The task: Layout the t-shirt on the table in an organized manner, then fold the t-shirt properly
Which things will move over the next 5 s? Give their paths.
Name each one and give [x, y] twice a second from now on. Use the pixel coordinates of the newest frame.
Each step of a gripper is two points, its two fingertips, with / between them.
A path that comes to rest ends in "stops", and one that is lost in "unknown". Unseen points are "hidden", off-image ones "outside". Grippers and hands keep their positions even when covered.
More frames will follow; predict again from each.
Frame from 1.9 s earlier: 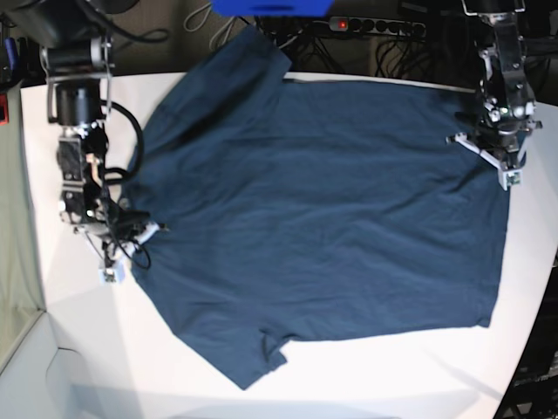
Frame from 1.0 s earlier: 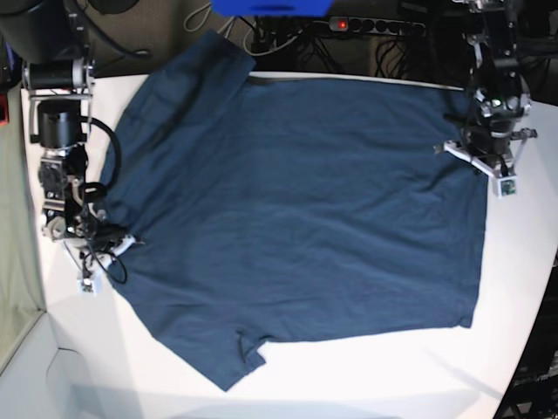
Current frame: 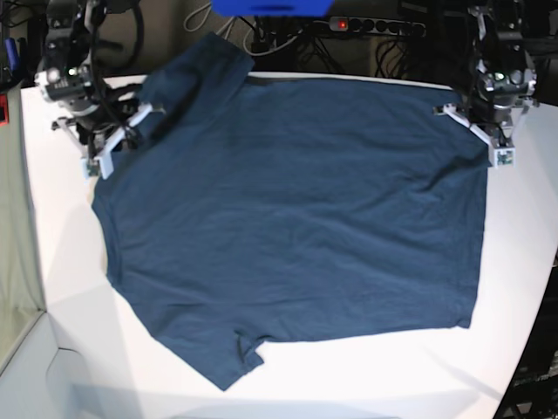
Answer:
dark blue t-shirt: [284, 211] [284, 211] [284, 211] [284, 211] [284, 211] [284, 212] [289, 211] [287, 237] [290, 244] stops
robot's left gripper: [475, 132]/[473, 132] [493, 100]/[452, 101] [509, 112]/[468, 117] [500, 120]/[460, 122] [492, 121]/[453, 122] [468, 124]/[466, 124] [480, 135]/[478, 135] [489, 187]/[487, 187] [483, 185]/[481, 185] [481, 209]/[479, 209] [503, 224]/[475, 228]
robot's right gripper: [138, 148]/[124, 149] [183, 97]/[159, 100] [178, 85]/[155, 88] [176, 91]/[160, 93] [167, 92]/[166, 92] [167, 94]/[166, 94] [158, 117]/[156, 118] [132, 178]/[130, 178] [149, 211]/[148, 211] [154, 215]/[153, 215] [144, 215]/[143, 215]

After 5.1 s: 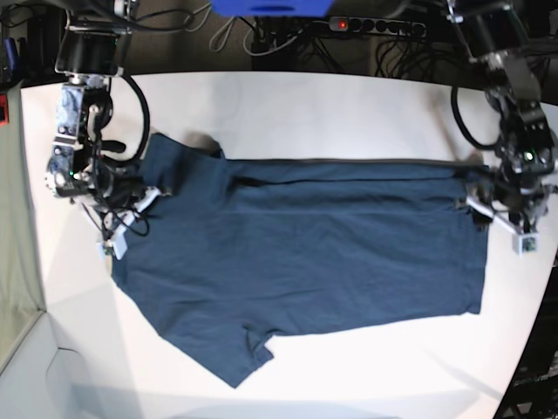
robot's left gripper: [506, 223]/[478, 226] [481, 165]/[457, 165] [485, 229]/[465, 232] [487, 200]/[467, 201] [508, 192]/[476, 200] [476, 185]/[453, 191] [473, 189]/[466, 191] [471, 189]/[468, 190] [471, 189]/[468, 190] [472, 189]/[469, 189] [466, 187]/[463, 187]
robot's right gripper: [144, 215]/[143, 216] [145, 215]/[144, 215] [144, 215]/[142, 215] [144, 215]/[142, 215] [144, 213]/[142, 213] [144, 212]/[142, 212] [145, 212]/[143, 212] [150, 186]/[126, 189] [147, 171]/[124, 174] [144, 157]/[121, 160] [129, 159]/[126, 159]

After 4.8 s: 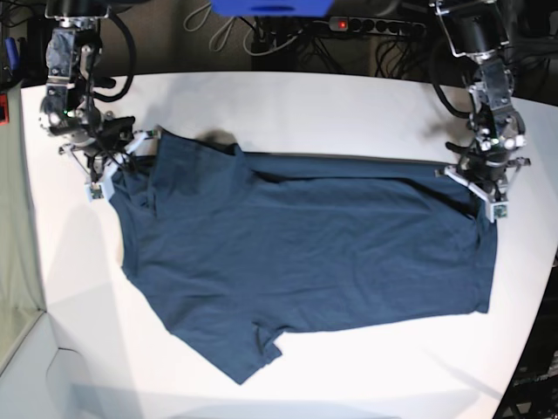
dark blue t-shirt: [292, 243] [289, 232] [290, 267] [283, 273] [285, 257] [292, 224] [294, 203] [295, 191] [296, 179] stops
robot's left gripper: [470, 188]/[467, 188] [477, 190]/[474, 190] [481, 251]/[478, 250] [495, 254]/[492, 252] [498, 249]/[496, 247] [492, 175]/[489, 174] [478, 130]/[475, 128] [480, 116]/[476, 114] [509, 123]/[473, 109] [541, 137]/[503, 128] [495, 120]/[458, 108]
robot's right gripper: [134, 163]/[129, 163] [113, 172]/[111, 173] [125, 233]/[122, 234] [124, 222]/[122, 224] [108, 226]/[106, 228] [110, 153]/[108, 154] [125, 108]/[122, 110] [127, 100]/[124, 102] [127, 97]/[103, 108] [115, 118]/[88, 129] [136, 151]/[108, 161]

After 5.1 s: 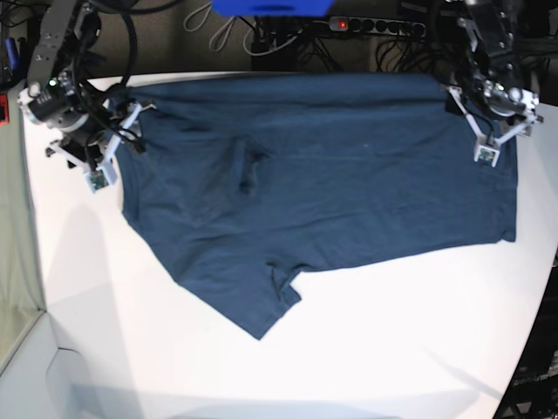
dark blue t-shirt: [300, 179] [336, 165] [336, 165] [330, 168] [307, 182] [297, 182] [287, 182] [280, 175] stops
robot's left gripper: [501, 120]/[465, 107] [529, 117]/[492, 108] [523, 115]/[486, 106] [511, 135]/[477, 126] [474, 178]/[439, 165] [463, 180]/[428, 165] [497, 166]/[461, 151] [509, 219]/[469, 206] [515, 262]/[478, 257] [505, 253]/[471, 250] [494, 247]/[460, 245]
robot's right gripper: [145, 152]/[117, 163] [185, 142]/[158, 155] [218, 154]/[191, 170] [237, 144]/[212, 160] [175, 163]/[151, 172] [156, 164]/[133, 173] [139, 148]/[116, 158] [134, 175]/[108, 187] [130, 268]/[106, 272] [152, 267]/[130, 270] [152, 257]/[136, 258]

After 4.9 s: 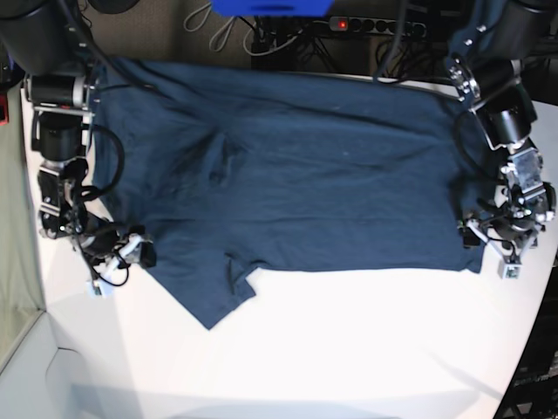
dark blue t-shirt: [278, 175] [278, 175] [280, 176] [279, 175] [279, 173] [281, 158] [284, 146] [290, 141] [293, 136] [292, 130] [290, 125]
robot's left gripper: [498, 247]/[465, 245] [488, 243]/[455, 244] [492, 243]/[461, 249] [475, 247]/[473, 248] [475, 256]/[473, 256] [480, 248]/[479, 248] [483, 224]/[481, 224] [489, 212]/[487, 212] [494, 203]/[492, 203] [485, 175]/[483, 175] [483, 165]/[481, 165]
robot's right gripper: [154, 260]/[132, 262] [153, 252]/[151, 253] [153, 252]/[150, 252] [153, 252]/[151, 252] [154, 239]/[151, 240] [134, 242]/[131, 243] [151, 183]/[148, 185] [149, 165]/[146, 166] [152, 154]/[149, 156] [154, 140]/[151, 141] [156, 133]/[153, 135]

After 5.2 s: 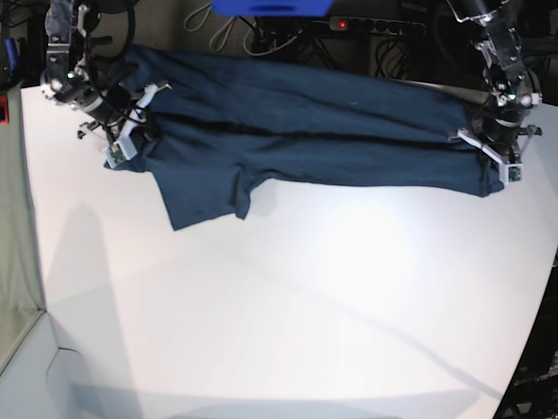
dark blue t-shirt: [290, 125] [287, 122] [287, 122] [287, 122] [289, 121] [289, 118] [294, 114] stops
robot's left gripper: [483, 165]/[481, 165] [482, 165]/[480, 165] [480, 165]/[478, 165] [480, 165]/[478, 165] [480, 165]/[478, 166] [480, 165]/[478, 165] [481, 163]/[479, 163] [481, 156]/[479, 156] [493, 149]/[474, 149] [504, 149]/[471, 147] [502, 140]/[470, 139]
robot's right gripper: [157, 136]/[155, 137] [154, 126]/[135, 136] [167, 191]/[144, 203] [185, 202]/[165, 209] [188, 198]/[187, 198] [176, 183]/[174, 183] [155, 128]/[153, 129] [146, 114]/[145, 115] [160, 115]/[146, 120] [162, 118]/[143, 125] [166, 118]/[147, 124]

